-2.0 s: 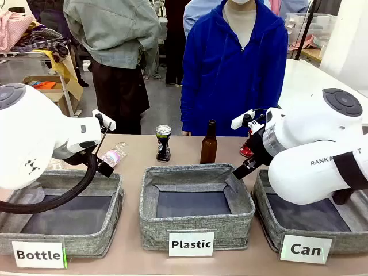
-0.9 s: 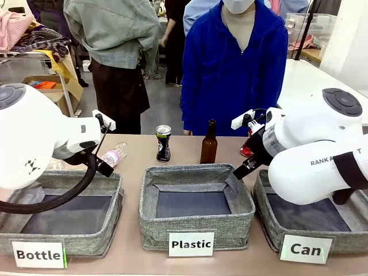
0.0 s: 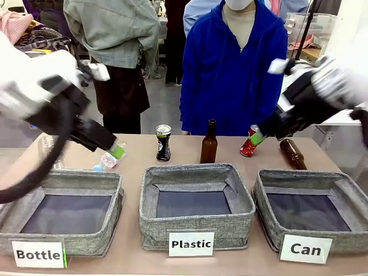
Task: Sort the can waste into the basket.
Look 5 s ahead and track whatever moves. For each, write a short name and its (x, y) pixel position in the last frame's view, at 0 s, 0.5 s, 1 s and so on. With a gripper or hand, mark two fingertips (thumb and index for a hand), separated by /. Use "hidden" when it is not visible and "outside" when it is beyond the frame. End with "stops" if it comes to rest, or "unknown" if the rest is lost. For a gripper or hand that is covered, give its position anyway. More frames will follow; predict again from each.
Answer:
brown glass bottle: (209, 145) (209, 145) (209, 145) (209, 145) (209, 145) (209, 145) (210, 144) (190, 108) (119, 152) (90, 200) (92, 213)
hand on the left: (190, 136)/(187, 140) (190, 136)/(187, 140) (191, 136)/(187, 140) (192, 135)/(188, 139) (205, 117)/(202, 122) (223, 125)/(205, 129) (219, 145)/(204, 153) (195, 98)/(187, 114) (130, 140)/(113, 153) (101, 187)/(80, 195) (109, 109)/(102, 116)
robot's left gripper: (115, 155)/(94, 148) outside outside outside (5, 130)/(0, 149) (97, 147)/(89, 141) (111, 149)/(107, 140) (109, 133)/(105, 127) (4, 86)/(21, 87) outside outside
robot's right gripper: (279, 138)/(258, 137) (354, 154)/(363, 129) (359, 175)/outside (362, 175)/outside stops

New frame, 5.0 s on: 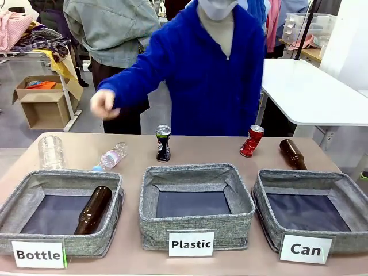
black and green can: (163, 144) (163, 144) (163, 144) (163, 144) (163, 144) (163, 144) (163, 144) (163, 144) (163, 144) (140, 139) (102, 130)
brown glass bottle: (92, 213) (90, 213) (92, 213) (92, 213) (91, 213) (89, 213) (79, 213) (69, 212) (67, 212) (72, 212) (79, 212)
brown glass bottle: (294, 156) (294, 156) (294, 156) (294, 156) (294, 156) (294, 155) (297, 153) (300, 150) (284, 126) (257, 111) (225, 105)
hand on the left: (109, 109)/(102, 116) (175, 131)/(170, 135) (186, 136)/(182, 140) (186, 137)/(182, 140) (182, 135)/(179, 139) (188, 137)/(185, 140) (191, 136)/(188, 139) (194, 135)/(191, 139) (212, 127)/(209, 134) (219, 119)/(215, 127) (217, 113)/(209, 118)
hand on the right: outside outside outside outside (240, 136)/(245, 137) (256, 125)/(262, 128) (272, 131)/(281, 137) (288, 137)/(301, 145) (274, 118)/(275, 129) (252, 106)/(245, 119) (230, 102)/(222, 116)
robot's left gripper: outside (53, 111)/(51, 105) (123, 142)/(119, 129) (143, 150)/(141, 136) (151, 150)/(148, 138) (155, 149)/(152, 138) (161, 149)/(158, 139) (167, 148)/(164, 137) (172, 145)/(171, 141) (169, 129)/(168, 126) (120, 127)/(120, 127)

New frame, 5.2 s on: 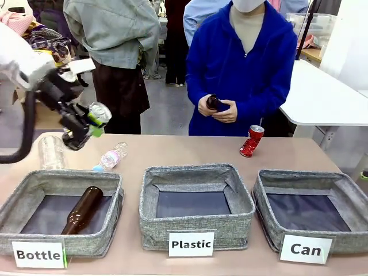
black and green can: (86, 126) (78, 124) hidden hidden hidden hidden (196, 124) (281, 156) (308, 171) (308, 175) (303, 194)
brown glass bottle: (213, 103) (162, 108) (81, 172) (69, 202) (69, 208) stops
hand on the left: (216, 111)/(207, 114) (171, 102)/(160, 116) (101, 162)/(80, 162) (82, 180)/(63, 182) (139, 129)/(131, 132) outside outside (177, 135)/(173, 138) outside outside (163, 112)/(156, 115)
hand on the right: (221, 101)/(212, 115) (197, 102)/(190, 112) (187, 105)/(181, 116) (191, 107)/(185, 119) (208, 107)/(203, 115) (208, 103)/(204, 109) (202, 99)/(200, 105) outside outside outside outside
robot's left gripper: (101, 142)/(101, 142) (82, 131)/(82, 131) outside outside outside (106, 129)/(106, 129) (224, 132)/(224, 132) (320, 176)/(320, 176) (333, 188)/(333, 187) (327, 192)/(326, 178) (325, 185)/(325, 170)
robot's right gripper: (363, 175)/outside (363, 175)/outside (362, 175)/outside (362, 175)/outside (362, 175)/outside outside outside stops

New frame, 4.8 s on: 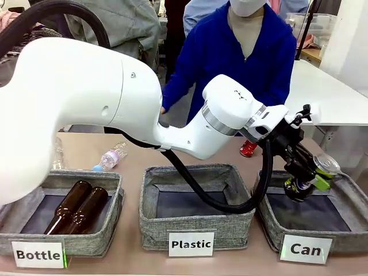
black and green can: (311, 178) (299, 213) (313, 223) stops
large clear plastic bottle: (52, 156) (52, 156) (52, 156) (62, 150) (105, 124) (151, 112) (170, 135) (182, 167) (194, 200) stops
hand on the left: (163, 112)/(156, 115) outside (69, 145)/(47, 140) (72, 145)/(45, 142) outside (171, 98)/(159, 106) (178, 103)/(168, 110) (185, 109)/(179, 115) (193, 116)/(190, 121) outside outside
hand on the right: outside outside outside (196, 109)/(192, 115) (209, 108)/(206, 114) (222, 104)/(218, 110) (220, 104)/(217, 109) (215, 104)/(211, 110) (209, 104)/(206, 110) (206, 103)/(203, 109) (203, 102)/(200, 108)
robot's left gripper: (328, 188)/(327, 176) (321, 184)/(321, 166) (309, 180)/(311, 163) (254, 137)/(254, 141) (132, 99)/(143, 124) outside/(8, 93) (15, 67)/(35, 94) (12, 66)/(32, 93) stops
robot's right gripper: outside outside outside outside (345, 150)/(359, 124) (327, 145)/(348, 115) (327, 143)/(348, 113) (327, 143)/(348, 114) (343, 144)/(353, 134) (323, 145)/(323, 158) (326, 144)/(327, 157)

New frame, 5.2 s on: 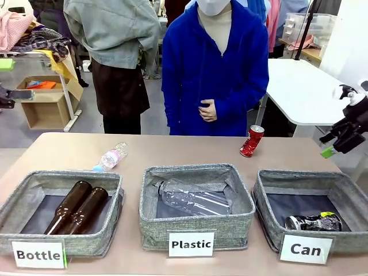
dented red can: (252, 141) (252, 141) (252, 141) (252, 141) (252, 141) (250, 142) (247, 143) (245, 144) (252, 134) (296, 133) (329, 159)
small plastic bottle with pink label and blue cap: (112, 158) (112, 158) (112, 158) (120, 150) (131, 140) (145, 141) (162, 166) (169, 191) (168, 200) (167, 202) (167, 202)
hand on the left: outside outside (154, 118)/(147, 120) (151, 120)/(141, 123) (148, 123)/(135, 127) (153, 131)/(136, 137) (167, 151)/(149, 159) (172, 172)/(154, 177) (173, 157)/(161, 164) (176, 138)/(171, 143) outside
hand on the right: (201, 102)/(199, 108) (206, 103)/(203, 108) (211, 103)/(208, 109) (212, 104)/(209, 110) (212, 105)/(209, 111) (213, 105)/(210, 111) (214, 106)/(210, 112) (214, 106)/(210, 112) (214, 106)/(210, 112) (210, 106)/(206, 112) (203, 104)/(200, 110)
robot's right gripper: (314, 141)/(315, 152) (285, 125)/(287, 135) (271, 136)/(274, 147) (262, 138)/(263, 148) (254, 141)/(255, 150) (246, 144)/(247, 149) (245, 144)/(246, 147) (245, 144)/(245, 147) (248, 138)/(248, 141) (299, 126)/(303, 128) (340, 168)/(346, 171)

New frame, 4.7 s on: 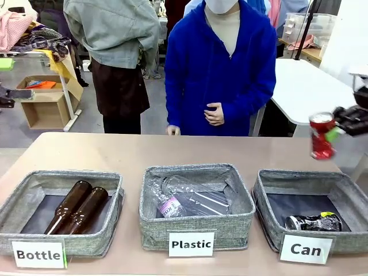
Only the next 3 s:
dented red can: (323, 136) (334, 174) (317, 208) (320, 209) stops
hand on the left: (178, 134)/(174, 137) outside outside outside outside (185, 137)/(182, 141) (186, 137)/(182, 141)
hand on the right: (208, 105)/(204, 111) (200, 103)/(197, 109) (200, 102)/(198, 108) (204, 102)/(202, 108) (213, 114)/(210, 119) (219, 122)/(216, 127) outside
robot's right gripper: (327, 142)/(334, 145) (333, 173)/(338, 177) (329, 176)/(340, 185) (329, 172)/(348, 185) (302, 151)/(317, 155) (289, 137)/(310, 124) (296, 131)/(319, 115)

